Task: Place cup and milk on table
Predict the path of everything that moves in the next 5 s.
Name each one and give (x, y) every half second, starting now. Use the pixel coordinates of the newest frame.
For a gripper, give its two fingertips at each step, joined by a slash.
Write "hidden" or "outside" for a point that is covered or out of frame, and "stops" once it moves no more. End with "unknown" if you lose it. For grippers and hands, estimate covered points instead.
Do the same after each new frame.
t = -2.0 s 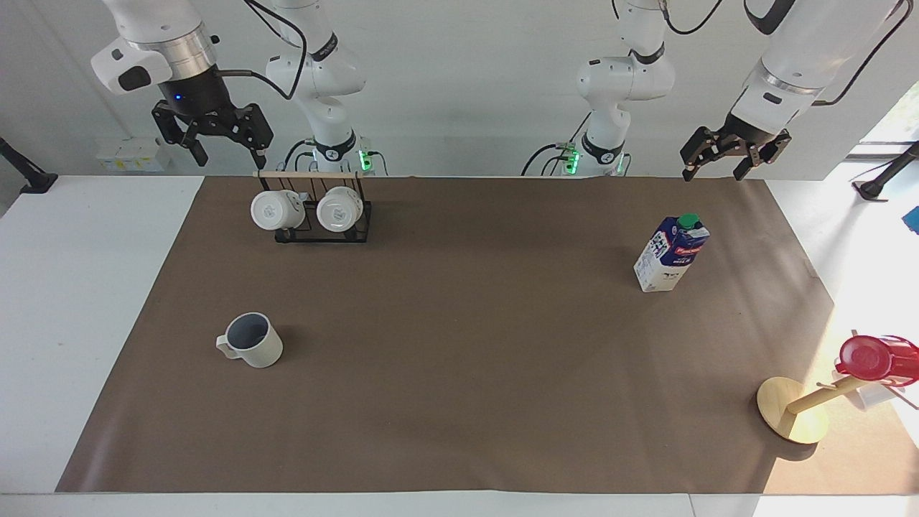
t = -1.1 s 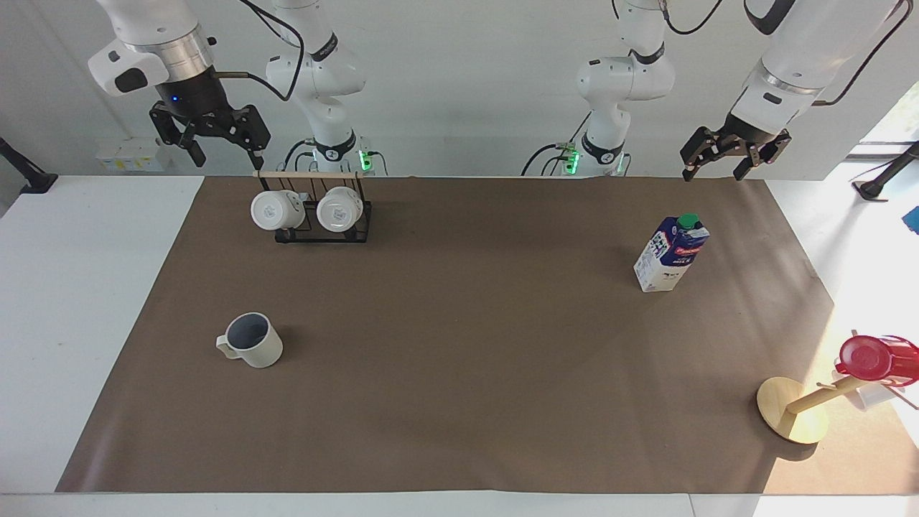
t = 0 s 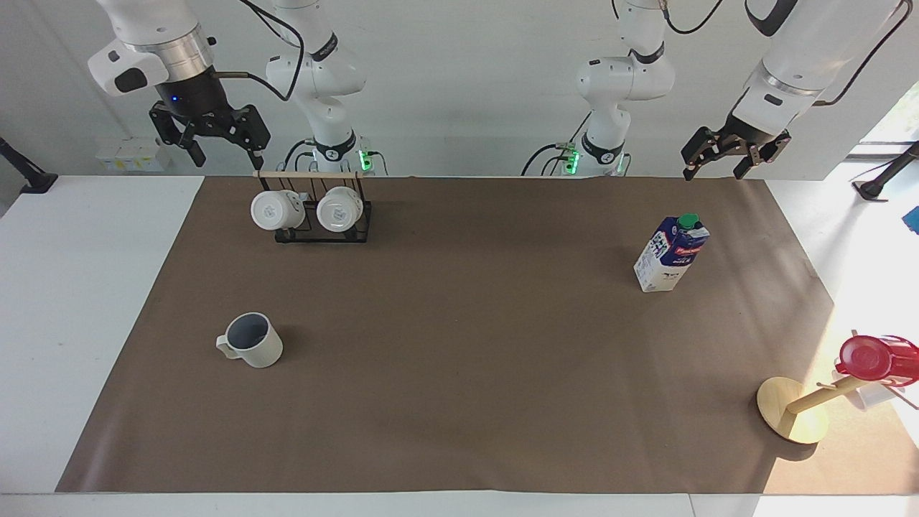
white mug with dark interior: (251, 340) (251, 340) (251, 340) (251, 340) (251, 340) (251, 340) (251, 340) (251, 340) (251, 340) (250, 340) (324, 305)
robot's left gripper: (690, 177)/(737, 175) (688, 174)/(733, 172) (690, 182)/(733, 179) (687, 200)/(730, 196) (685, 201)/(729, 198) stops
robot's right gripper: (203, 162)/(257, 166) (203, 162)/(257, 166) (203, 162)/(257, 166) (199, 181)/(254, 184) (208, 229)/(259, 232) (227, 283)/(273, 287) (239, 314)/(282, 318) (243, 333)/(286, 334) (249, 337)/(282, 337) (268, 339)/(270, 339) (345, 303)/(347, 303)

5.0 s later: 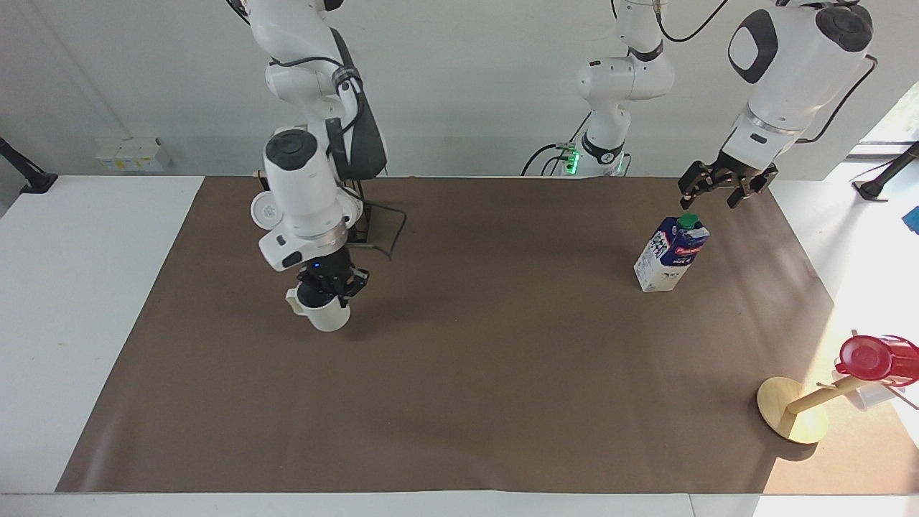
white mug with dark interior: (322, 306) (405, 279) (463, 270) (484, 267) stops
blue and white milk carton: (671, 254) (671, 254) (671, 254) (671, 254) (671, 254) (671, 254) (672, 254) (676, 252) (681, 246) (627, 237) (591, 234)
robot's left gripper: (687, 205)/(730, 204) (686, 208)/(728, 206) (681, 214)/(724, 215) (678, 218)/(721, 220) (672, 225)/(714, 227) (672, 228)/(715, 231) (671, 230)/(712, 233) (677, 233)/(702, 235) (685, 223)/(708, 224) (631, 213)/(654, 212) (591, 209)/(613, 208)
robot's right gripper: (341, 305)/(343, 305) (434, 274)/(436, 275) (487, 274)/(488, 275) (504, 270)/(506, 271) (501, 265)/(515, 268) (488, 251)/(529, 258) (380, 213)/(425, 225) (278, 190)/(326, 200) (213, 178)/(263, 186) (207, 173)/(258, 180) (206, 173)/(258, 180)

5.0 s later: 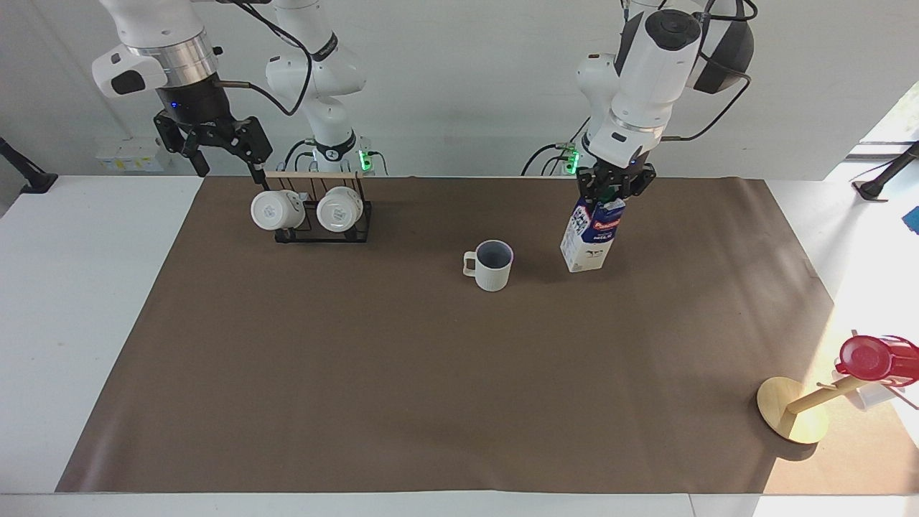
blue and white milk carton: (592, 234) (568, 240) (558, 247) (549, 248) stops
robot's left gripper: (593, 209)/(615, 208) (564, 216)/(585, 214) (556, 226)/(576, 225) (548, 229)/(568, 227) (536, 228)/(568, 225) (551, 219)/(593, 214) (635, 195)/(683, 194) (671, 167)/(723, 167) (670, 161)/(722, 162) (681, 161)/(732, 161) (682, 160)/(731, 161)

